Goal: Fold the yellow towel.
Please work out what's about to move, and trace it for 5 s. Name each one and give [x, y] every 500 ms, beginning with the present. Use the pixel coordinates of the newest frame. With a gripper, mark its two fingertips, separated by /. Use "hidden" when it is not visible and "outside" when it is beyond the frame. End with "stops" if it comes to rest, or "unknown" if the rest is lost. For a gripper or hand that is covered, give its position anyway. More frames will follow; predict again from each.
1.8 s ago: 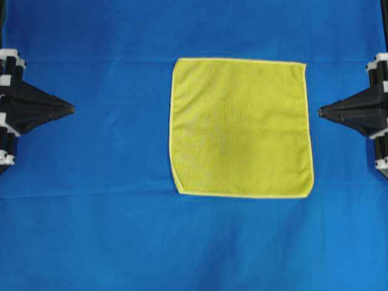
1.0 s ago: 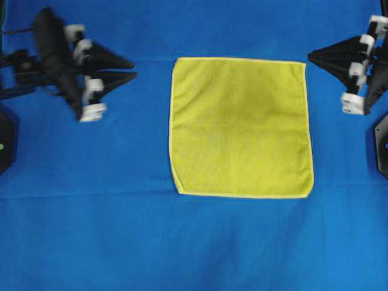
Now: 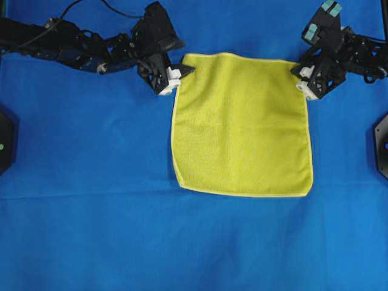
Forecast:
yellow towel: [241, 126] [242, 121] [240, 119] [240, 126] [241, 143] [241, 152] stops
robot's left gripper: [183, 41]/[195, 69] [186, 55]/[188, 60] [185, 46]/[187, 51] [189, 62]/[191, 67] [190, 129]/[190, 134] [189, 174]/[188, 180] [190, 175]/[188, 182] [196, 143]/[189, 179] [193, 106]/[193, 139] [192, 108]/[192, 132] [190, 125]/[190, 130]
robot's right gripper: [288, 76]/[305, 53] [292, 67]/[298, 58] [298, 54]/[305, 45] [296, 71]/[302, 62] [297, 138]/[300, 128] [303, 185]/[304, 173] [301, 186]/[302, 175] [298, 181]/[300, 149] [295, 138]/[305, 109] [293, 138]/[304, 111] [299, 128]/[303, 119]

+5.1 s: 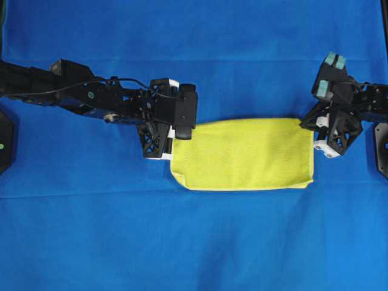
yellow towel: [242, 155] [241, 134] [244, 121] [236, 114] [231, 104] [243, 106] [244, 111] [245, 116] [246, 121] [235, 129] [224, 137]
robot's left gripper: [190, 125]/[189, 130] [188, 109]/[187, 115] [182, 110]/[181, 116] [199, 163]/[197, 169] [233, 170]/[232, 177] [249, 173]/[247, 180] [291, 182]/[289, 188] [245, 180]/[244, 186] [228, 180]/[228, 186] [226, 186]/[221, 227] [181, 167]/[175, 209]
robot's right gripper: [300, 127]/[304, 117] [306, 118]/[309, 107] [308, 105]/[311, 94] [276, 47]/[282, 36] [231, 21]/[237, 10] [249, 25]/[256, 14] [292, 33]/[299, 22] [245, 44]/[251, 34] [226, 48]/[231, 37] [221, 54]/[236, 24] [232, 52]/[248, 21]

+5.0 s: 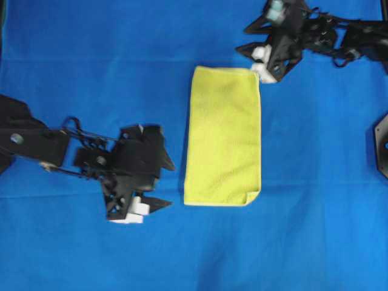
robot's left gripper: [181, 167]/[175, 208] [162, 120]/[158, 163] [145, 97]/[144, 140] [145, 96]/[145, 140] [159, 48]/[168, 88] [196, 47]/[208, 79] [202, 53]/[212, 78] [205, 63]/[208, 70] [208, 58]/[210, 64] [207, 56]/[209, 63] [199, 117]/[199, 124]
robot's right gripper: [232, 52]/[248, 21] [276, 81]/[289, 48] [294, 93]/[305, 59] [294, 93]/[305, 59] [283, 70]/[299, 39] [249, 77]/[264, 50] [249, 82]/[264, 58] [250, 76]/[256, 66] [254, 68]/[260, 58] [257, 65]/[264, 55] [262, 113]/[267, 102]

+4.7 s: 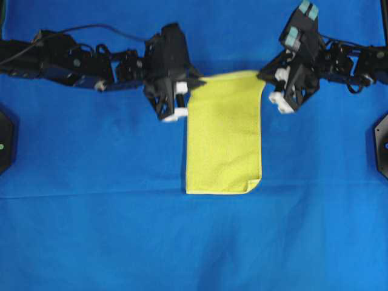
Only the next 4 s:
yellow towel: [224, 134] [224, 147] [224, 159] stops
robot's left gripper: [205, 74]/[207, 81] [198, 142]/[197, 149] [194, 173]/[193, 180] [196, 166]/[191, 190] [195, 160]/[190, 186] [141, 135]/[135, 166] [75, 109]/[70, 141] [59, 114]/[55, 144] [59, 114]/[55, 144]
robot's right gripper: [259, 77]/[265, 66] [262, 139]/[267, 128] [258, 167]/[262, 156] [254, 178]/[262, 149] [240, 193]/[246, 161] [264, 169]/[264, 129] [328, 138]/[326, 95] [331, 135]/[331, 97] [330, 136]/[330, 98]

